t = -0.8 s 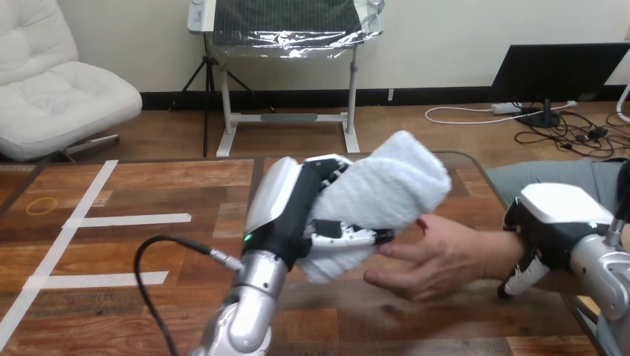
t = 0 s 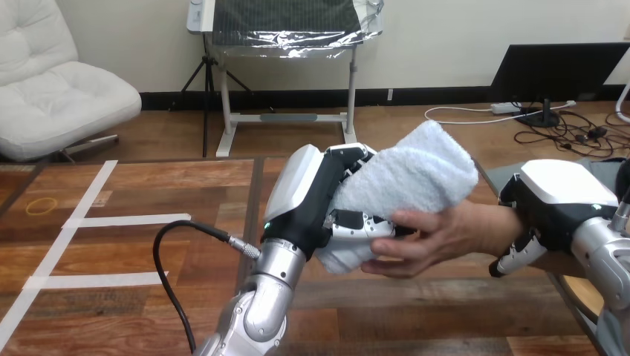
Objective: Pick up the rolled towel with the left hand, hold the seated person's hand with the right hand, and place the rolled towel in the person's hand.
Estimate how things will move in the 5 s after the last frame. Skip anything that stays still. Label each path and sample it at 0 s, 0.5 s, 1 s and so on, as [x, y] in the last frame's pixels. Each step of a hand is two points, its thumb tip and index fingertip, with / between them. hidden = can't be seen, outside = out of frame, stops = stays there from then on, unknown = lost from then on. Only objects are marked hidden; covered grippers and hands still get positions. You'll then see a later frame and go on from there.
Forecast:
left robot hand: [411, 229]/[388, 169] [410, 219]/[384, 161] [406, 218]/[382, 159] [404, 218]/[380, 159] [403, 218]/[379, 159] [402, 219]/[378, 160] [403, 219]/[380, 160] [404, 221]/[381, 162] [403, 227]/[384, 166] [404, 239]/[394, 170] [409, 245]/[406, 166]
right robot hand: [494, 270]/[503, 207] [490, 265]/[499, 201] [489, 264]/[499, 200] [490, 263]/[499, 199] [490, 262]/[500, 198] [490, 262]/[500, 198] [490, 264]/[500, 199] [492, 266]/[500, 201] [494, 270]/[494, 205] [496, 277]/[485, 202] [496, 278]/[481, 191]
person's hand: [418, 195]/[391, 215] [418, 183]/[386, 203] [415, 181]/[384, 200] [414, 181]/[382, 199] [412, 180]/[380, 198] [412, 180]/[380, 198] [413, 180]/[381, 198] [413, 181]/[383, 199] [413, 185]/[382, 203] [413, 190]/[382, 208] [416, 192]/[387, 209]

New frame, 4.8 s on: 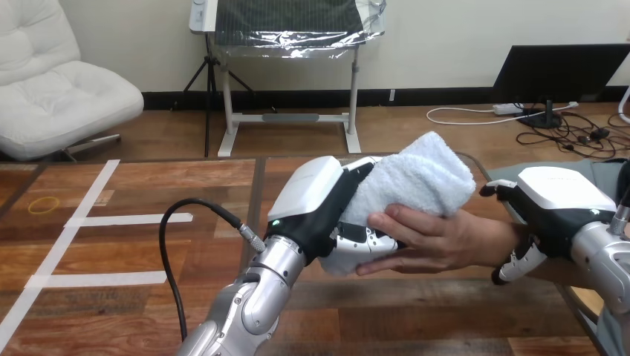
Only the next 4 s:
rolled light blue towel: [399, 201] [402, 200] [404, 200] [404, 201] [405, 199] [405, 197] [407, 195] stops
left robot hand: [408, 244]/[404, 169] [409, 247]/[408, 162] [408, 250]/[409, 160] [405, 250]/[404, 165] [402, 248]/[399, 168] [399, 246]/[394, 170] [385, 249]/[376, 176] [361, 254]/[351, 182] [344, 255]/[338, 184]
right robot hand: [496, 278]/[481, 192] [495, 278]/[480, 189] [494, 279]/[479, 187] [494, 279]/[480, 188] [494, 279]/[480, 187] [493, 278]/[481, 187] [496, 277]/[485, 185] [500, 274]/[491, 181] [502, 271]/[494, 178]
person's hand: [415, 192]/[386, 209] [417, 192]/[388, 209] [418, 193]/[388, 211] [418, 194]/[387, 213] [419, 193]/[389, 212] [421, 192]/[392, 211] [423, 191]/[395, 209] [426, 189]/[398, 208] [427, 189]/[400, 207]

